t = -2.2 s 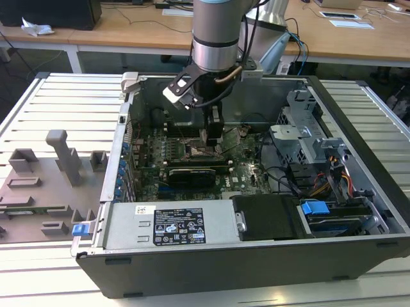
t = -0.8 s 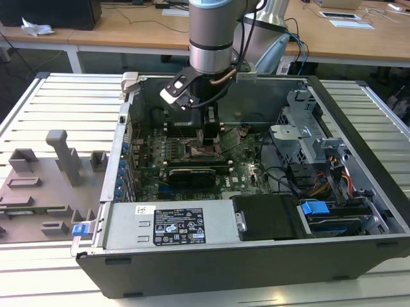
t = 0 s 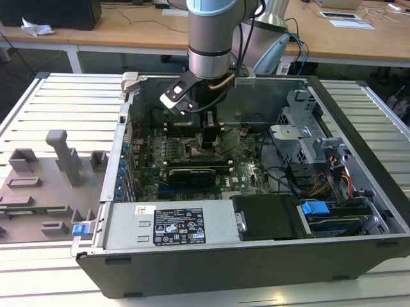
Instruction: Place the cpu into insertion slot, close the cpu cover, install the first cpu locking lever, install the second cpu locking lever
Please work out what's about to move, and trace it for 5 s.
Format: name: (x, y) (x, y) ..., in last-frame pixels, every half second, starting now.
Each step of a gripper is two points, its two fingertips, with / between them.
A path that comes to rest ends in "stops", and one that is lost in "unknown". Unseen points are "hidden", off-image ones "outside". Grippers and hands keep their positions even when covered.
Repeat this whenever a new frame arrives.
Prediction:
gripper: (207, 149)/(205, 136) (204, 150)/(202, 137) (201, 151)/(200, 138) (200, 153)/(199, 140) (200, 155)/(199, 142) stops

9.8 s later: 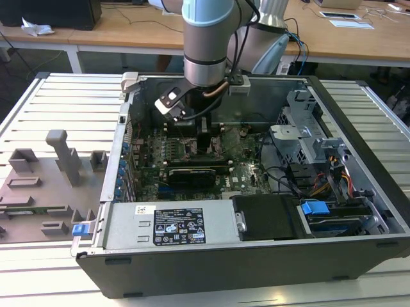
gripper: (202, 154)/(201, 139) (202, 150)/(201, 135) (202, 143)/(201, 135) (202, 135)/(202, 135) (202, 131)/(202, 131) (203, 129)/(203, 129) (203, 129)/(203, 129) (203, 129)/(203, 129) (212, 129)/(212, 129) (215, 125)/(215, 125) (216, 118)/(216, 118)

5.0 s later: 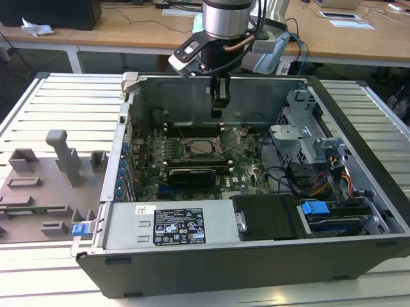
gripper: (216, 118)/(216, 118) (222, 118)/(222, 118) (232, 118)/(232, 118) (238, 118)/(238, 118) (244, 118)/(244, 118) (248, 120)/(248, 120) (248, 124)/(248, 124) (248, 128)/(248, 128) (247, 132)/(247, 132) (245, 136)/(245, 136) (240, 136)/(240, 136)

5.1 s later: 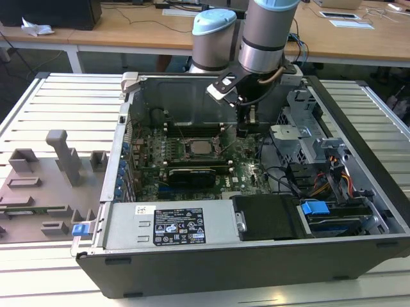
metal CPU socket cover: (227, 139) (224, 137) (220, 136) (213, 140) (206, 144) (202, 147) stops
gripper: (240, 136)/(240, 136) (234, 136)/(234, 136) (229, 136)/(229, 136) (225, 136)/(225, 135) (221, 135)/(221, 135) (211, 138)/(211, 138) (203, 142)/(203, 141) (191, 145)/(191, 144) (188, 146)/(188, 146) (188, 145)/(188, 145) (195, 144)/(195, 143)

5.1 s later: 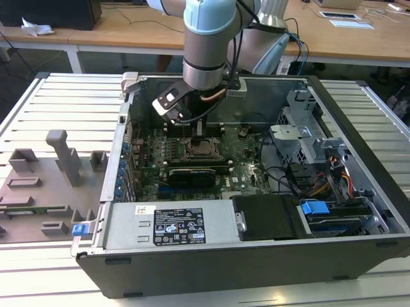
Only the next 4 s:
gripper: (196, 143)/(196, 143) (200, 140)/(200, 140) (201, 132)/(201, 131) (202, 123)/(202, 123) stops

